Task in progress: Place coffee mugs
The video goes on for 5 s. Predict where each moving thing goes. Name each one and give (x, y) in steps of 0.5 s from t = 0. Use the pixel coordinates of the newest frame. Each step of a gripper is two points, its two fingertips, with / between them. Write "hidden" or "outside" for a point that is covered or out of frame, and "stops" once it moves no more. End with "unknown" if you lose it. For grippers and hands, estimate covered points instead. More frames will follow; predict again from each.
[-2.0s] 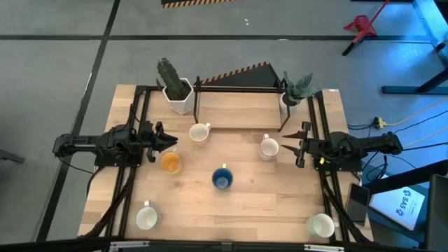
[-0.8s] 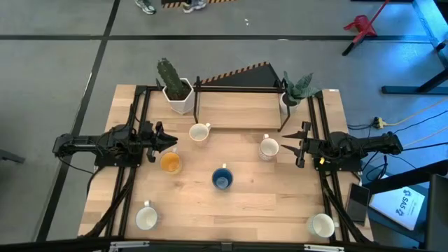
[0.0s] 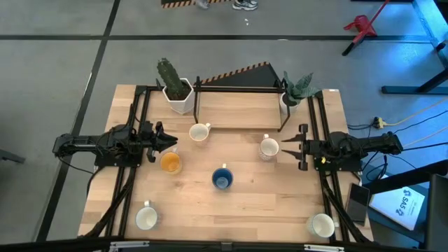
robot's left gripper: (177, 140)/(176, 143) (177, 139)/(176, 141) (173, 130)/(172, 132) (143, 101)/(141, 102) (157, 101)/(156, 103) (170, 105)/(169, 108) (172, 105)/(172, 108) stops
robot's right gripper: (281, 151)/(281, 143) (287, 142)/(285, 137) (299, 125)/(297, 120) (311, 103)/(315, 94) (279, 112)/(281, 103) (272, 150)/(270, 136) (267, 144)/(264, 131) (267, 142)/(262, 130) (265, 143)/(261, 134) (263, 142)/(262, 139) (261, 139)/(261, 139)

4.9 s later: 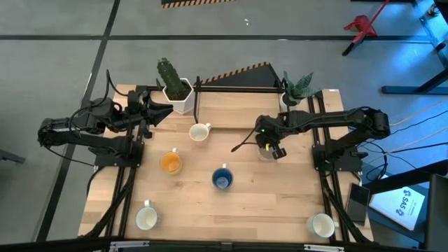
white patterned mug: (267, 148) (257, 132) (234, 108) (228, 108) (227, 107) (225, 106) stops
robot's left gripper: (173, 107)/(173, 110) (173, 107)/(173, 110) (173, 107)/(173, 110) (173, 107)/(174, 110) (173, 107)/(174, 110) (173, 107)/(174, 110) (174, 108)/(174, 111) (170, 106)/(171, 109) (162, 100)/(162, 102) (160, 97)/(161, 99) (160, 96)/(161, 98)
robot's right gripper: (263, 142)/(263, 142) (253, 125)/(253, 125) (230, 103)/(230, 103) (226, 102)/(226, 102) (227, 102)/(226, 99) (225, 101)/(223, 95) (223, 91)/(221, 84) (234, 95)/(234, 94) (264, 94)/(264, 94) (241, 108)/(241, 108) (235, 112)/(235, 112)

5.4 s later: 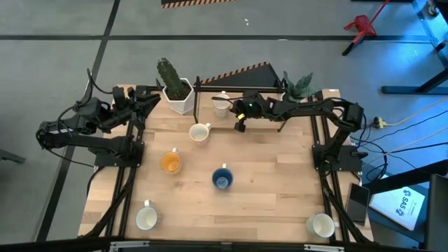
white patterned mug: (222, 105) (213, 101) (210, 97) stops
cream mug: (199, 134) (199, 134) (199, 134) (199, 134) (199, 134) (200, 134) (207, 133) (219, 119) (234, 100) (240, 96) (239, 96)
robot's right gripper: (229, 110)/(229, 110) (220, 106)/(220, 106) (220, 99)/(220, 99) (212, 128)/(212, 126) (205, 137)/(201, 129) (208, 143)/(203, 136) (211, 138)/(210, 137) (221, 140)/(220, 140) (243, 102)/(243, 102) (244, 106)/(244, 105) (244, 106)/(243, 104)

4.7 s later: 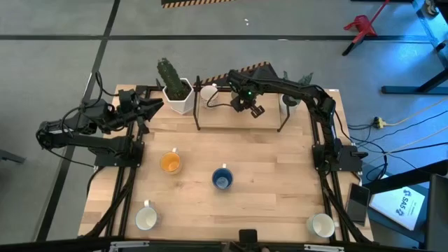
robot's left gripper: (163, 100)/(164, 103) (163, 100)/(164, 103) (163, 100)/(164, 103) (163, 100)/(164, 103) (163, 100)/(164, 103) (163, 101)/(164, 104) (163, 101)/(164, 104) (163, 101)/(165, 104) (163, 101)/(164, 104) (163, 101)/(164, 104) (172, 120)/(172, 123)
robot's right gripper: (244, 105)/(244, 105) (245, 106)/(243, 102) (243, 100)/(240, 95) (235, 91)/(232, 85) (208, 105)/(207, 105) (208, 105)/(208, 105) (210, 100)/(210, 100) (213, 103)/(213, 103) (227, 103)/(227, 103) (232, 99)/(232, 99) (223, 134)/(222, 134)

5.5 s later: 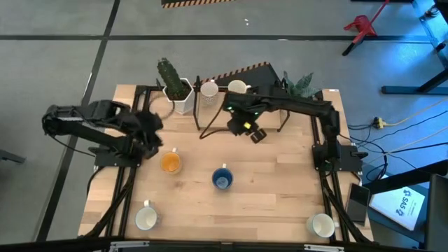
yellow mug: (171, 162) (171, 162) (173, 162) (184, 160) (199, 161) (209, 162) (210, 162) (213, 160) (228, 153) (233, 151) (233, 151)
robot's left gripper: (161, 143)/(162, 146) (151, 155)/(152, 158) (159, 167)/(159, 167) (172, 161)/(172, 161) (191, 157)/(191, 157) (209, 147)/(209, 147) (193, 157)/(193, 157) (202, 166)/(202, 166) (218, 159)/(218, 159) (210, 165)/(210, 165) (166, 186)/(166, 186)

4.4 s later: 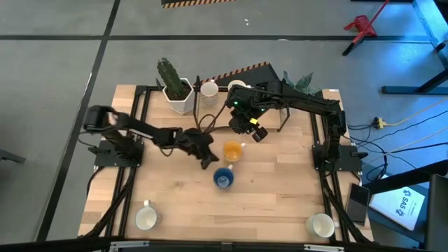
white patterned mug: (148, 217) (148, 217) (148, 217) (148, 217) (150, 216) (152, 215) (164, 197) (182, 169) (198, 147) (202, 148) (204, 149)
robot's left gripper: (218, 161)/(218, 161) (173, 184)/(173, 184) (149, 200)/(150, 202) (136, 208)/(137, 214) (140, 205)/(142, 210) (146, 206)/(146, 207) (160, 193)/(160, 193) (183, 155)/(183, 156) (193, 144)/(193, 145) (201, 142)/(202, 143) (201, 138)/(202, 141)
robot's right gripper: (239, 130)/(234, 124) (239, 130)/(234, 124) (239, 130)/(233, 124) (238, 130)/(233, 124) (238, 130)/(233, 124) (239, 130)/(234, 124) (241, 131)/(236, 125) (246, 131)/(242, 124) (252, 125)/(249, 118) stops

